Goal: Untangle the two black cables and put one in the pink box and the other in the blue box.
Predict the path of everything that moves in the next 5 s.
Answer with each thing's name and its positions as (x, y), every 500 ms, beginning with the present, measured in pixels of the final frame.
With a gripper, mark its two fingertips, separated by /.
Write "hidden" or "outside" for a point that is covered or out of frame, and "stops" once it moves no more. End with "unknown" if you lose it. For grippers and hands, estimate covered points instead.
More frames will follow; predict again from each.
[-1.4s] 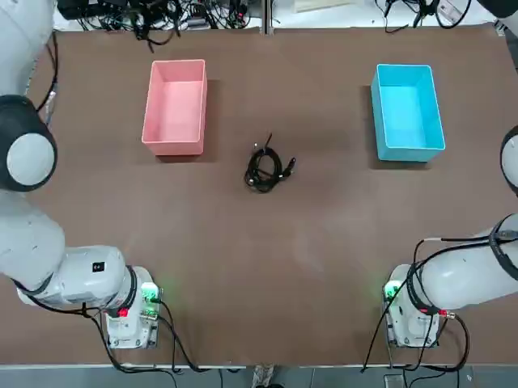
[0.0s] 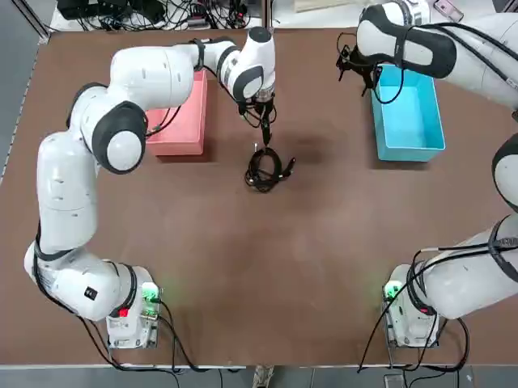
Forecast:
round coiled black cable: (264, 167) (264, 167) (264, 167) (264, 165) (265, 151) (265, 130) (280, 125) (287, 122) (287, 116) (287, 110) (287, 108)
thin folded black cable: (270, 175) (270, 175) (270, 175) (271, 172) (271, 157) (272, 135) (288, 129) (295, 126) (296, 121) (297, 117) (298, 116)
left gripper: (265, 145)/(268, 142) (266, 151)/(268, 147) (266, 156)/(269, 151) (267, 155)/(269, 152) (266, 139)/(268, 137) (265, 114)/(267, 112) (280, 108)/(282, 106) (287, 105)/(288, 103) (286, 98)/(287, 97) (285, 92)/(287, 90) (285, 91)/(287, 89)
right gripper: (339, 81)/(362, 97) (338, 83)/(361, 98) (338, 84)/(360, 100) (338, 85)/(360, 100) (337, 84)/(359, 100) (335, 82)/(357, 99) (325, 82)/(346, 102) (316, 87)/(337, 108) (314, 95)/(330, 110) (312, 103)/(323, 112) (314, 108)/(319, 112)

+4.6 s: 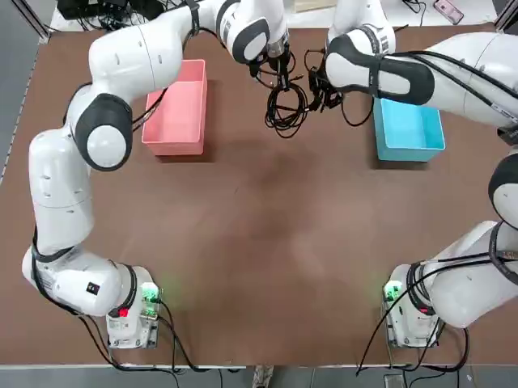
round coiled black cable: (287, 108) (287, 108) (270, 104) (239, 96) (205, 98) (172, 99) (178, 109) stops
thin folded black cable: (297, 116) (298, 116) (316, 103) (362, 82) (385, 90) (409, 98) (416, 112) (408, 116) (401, 120) stops
left gripper: (285, 91)/(287, 89) (285, 91)/(287, 89) (267, 88)/(269, 86) (238, 81)/(240, 79) (208, 83)/(210, 81) (177, 85)/(180, 83) (172, 92)/(178, 89) (162, 74)/(167, 73) (148, 62)/(152, 61) (130, 38)/(134, 37) outside
right gripper: (312, 105)/(321, 112) (314, 108)/(318, 112) (334, 92)/(337, 94) (384, 63)/(387, 65) (405, 69)/(409, 70) (427, 74)/(431, 75) (432, 88)/(435, 89) (422, 94)/(426, 95) (412, 89)/(423, 89) (407, 78)/(428, 76) (419, 50)/(446, 48)

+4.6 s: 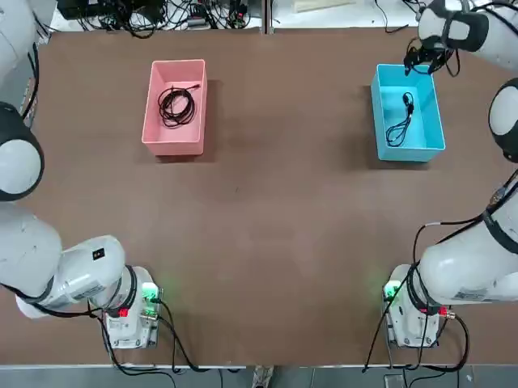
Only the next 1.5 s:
right gripper: (406, 75)/(429, 74) (422, 43)/(450, 42) (437, 16)/(469, 15) (444, 10)/(478, 8)

